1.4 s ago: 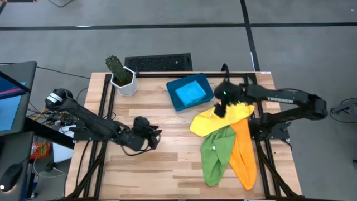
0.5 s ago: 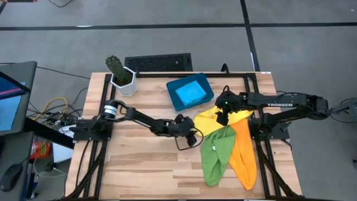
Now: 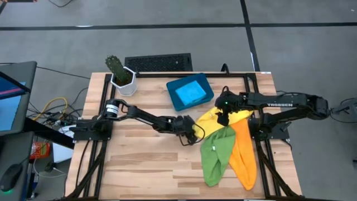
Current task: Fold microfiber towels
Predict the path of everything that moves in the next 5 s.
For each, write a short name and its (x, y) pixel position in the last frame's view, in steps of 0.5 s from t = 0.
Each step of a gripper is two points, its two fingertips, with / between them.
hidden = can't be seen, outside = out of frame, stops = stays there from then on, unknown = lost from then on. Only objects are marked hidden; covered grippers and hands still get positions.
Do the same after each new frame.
yellow microfiber towel: (219, 119) (211, 126) (202, 133) (196, 138) (193, 140) (189, 133) (186, 119) (186, 119) (186, 127) (187, 134) (186, 134)
green microfiber towel: (216, 154) (216, 160) (216, 166) (215, 170) (215, 171) (214, 171) (212, 169) stops
orange microfiber towel: (242, 152) (241, 153) (239, 154) (238, 155) (237, 156) (236, 156) stops
robot's left gripper: (193, 134)/(193, 134) (177, 142)/(177, 142) (168, 151)/(168, 151) (159, 145)/(159, 145) (158, 154)/(158, 154) (156, 156)/(156, 156) (149, 147)/(149, 147) (135, 118)/(135, 118) (158, 130)/(159, 133) (181, 136)/(181, 143) (184, 134)/(183, 141)
robot's right gripper: (215, 114)/(217, 106) (203, 121)/(202, 112) (190, 129)/(188, 121) (187, 148)/(184, 144) (178, 142)/(175, 137) (174, 145)/(170, 140) (169, 112)/(169, 112) (182, 97)/(182, 97) (189, 147)/(189, 146) (199, 158)/(199, 157) (198, 158)/(198, 157)

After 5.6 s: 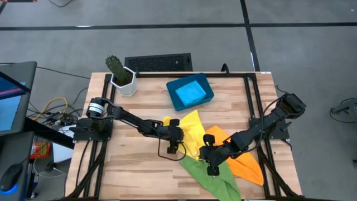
yellow microfiber towel: (187, 134) (187, 134) (187, 134) (187, 134) (188, 134) (191, 133) (170, 127) (159, 109) (169, 128) (177, 143) (178, 142)
robot's left gripper: (184, 136)/(183, 142) (184, 139)/(184, 139) (184, 135)/(183, 138) (182, 133)/(183, 139) (184, 136)/(184, 138) (186, 131)/(186, 131) (159, 119)/(159, 119) (147, 100)/(148, 101) (154, 117)/(156, 127) (159, 129)/(162, 139) (171, 142)/(173, 152)
robot's right gripper: (199, 158)/(199, 157) (199, 158)/(199, 157) (199, 158)/(199, 157) (199, 158)/(199, 157) (199, 158)/(199, 157) (198, 157)/(198, 156) (194, 140)/(194, 139) (181, 115)/(181, 114) (177, 123)/(177, 122) (181, 130)/(181, 130) (181, 128)/(181, 127)

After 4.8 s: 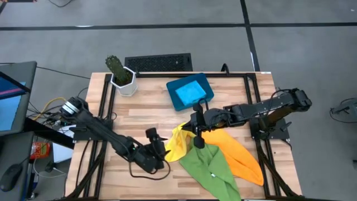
yellow microfiber towel: (178, 143) (179, 141) (181, 140) (169, 123) (161, 114) (162, 123) (161, 138) (160, 141) stops
robot's left gripper: (168, 139)/(171, 149) (171, 141)/(175, 150) (174, 137)/(176, 142) (157, 134)/(157, 134) (132, 93)/(132, 93) (136, 143)/(136, 143) (132, 164)/(132, 164) stops
robot's right gripper: (181, 129)/(181, 128) (180, 126)/(180, 125) (180, 126)/(180, 125) (179, 121)/(179, 121) (177, 95)/(178, 94) (172, 144)/(173, 143) (177, 169)/(177, 162) (168, 162)/(165, 154) (167, 164)/(163, 157) (168, 166)/(163, 160) (166, 163)/(165, 162)

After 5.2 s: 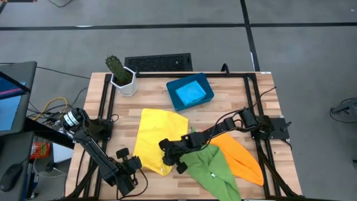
yellow microfiber towel: (160, 141) (160, 141) (160, 141) (160, 140) (160, 140) (160, 140) (161, 144) (160, 149) stops
robot's left gripper: (134, 166)/(134, 166) (135, 166)/(135, 166) (135, 165)/(135, 165) (135, 166)/(135, 166) (135, 166)/(135, 166) (134, 166)/(134, 166) (130, 174)/(130, 174) (134, 171)/(134, 171) stops
robot's right gripper: (164, 163)/(164, 162) (164, 166)/(161, 160) (166, 167)/(162, 162) (165, 166)/(163, 164) (159, 165)/(159, 165) (162, 161)/(162, 161) (179, 172)/(179, 171) (183, 180)/(181, 175) (183, 193)/(178, 184) (181, 191)/(177, 184) (179, 185)/(179, 184)

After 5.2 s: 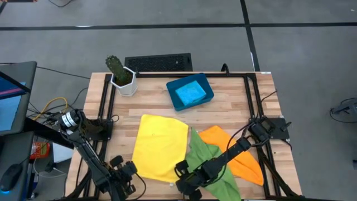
yellow microfiber towel: (160, 149) (156, 138) (156, 113) (153, 118) (153, 130) (155, 140) stops
robot's left gripper: (131, 175)/(131, 175) (131, 146)/(131, 146) (130, 107)/(130, 107) (125, 123)/(125, 123) (132, 168)/(132, 168) (131, 164)/(131, 164) (130, 141)/(130, 141) (131, 136)/(131, 136) (130, 134)/(130, 134) stops
robot's right gripper: (180, 184)/(180, 183) (173, 142)/(173, 142) (176, 90)/(176, 90) (175, 116)/(175, 116) (179, 165)/(179, 165) (178, 152)/(178, 152) (177, 133)/(177, 133) (175, 126)/(175, 126) (176, 123)/(176, 122) (175, 121)/(175, 120) (175, 120)/(176, 117)

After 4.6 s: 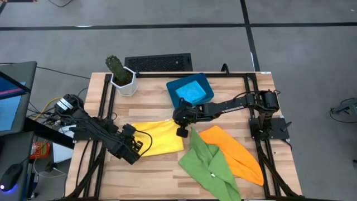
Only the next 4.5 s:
robot's left gripper: (130, 134)/(130, 134) (128, 134)/(131, 135) (130, 130)/(135, 133) (135, 127)/(139, 130) (145, 133)/(147, 134) (144, 135)/(145, 135) (143, 135)/(143, 136) (140, 137)/(141, 137) (141, 139)/(141, 139) (147, 141)/(147, 141)
robot's right gripper: (175, 121)/(175, 120) (175, 120)/(176, 116) (173, 125)/(174, 119) (174, 126)/(175, 121) (175, 123)/(176, 120) (170, 118)/(171, 116) (170, 124)/(171, 122) (165, 123)/(165, 121) (155, 130)/(156, 128) (153, 132)/(153, 130)

